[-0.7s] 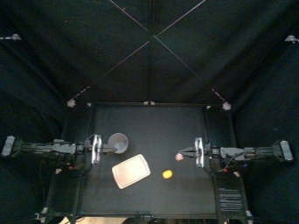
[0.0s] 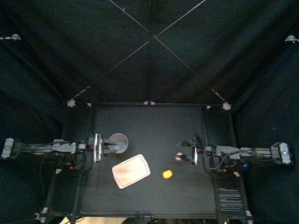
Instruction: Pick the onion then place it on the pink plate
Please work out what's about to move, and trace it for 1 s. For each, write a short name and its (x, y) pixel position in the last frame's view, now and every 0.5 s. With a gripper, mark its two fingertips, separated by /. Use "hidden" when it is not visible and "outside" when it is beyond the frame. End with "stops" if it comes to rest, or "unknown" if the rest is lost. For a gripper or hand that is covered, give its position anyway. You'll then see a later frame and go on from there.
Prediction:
right gripper: (176, 145)/(176, 157) (184, 148)/(180, 160) (182, 152)/(178, 159)

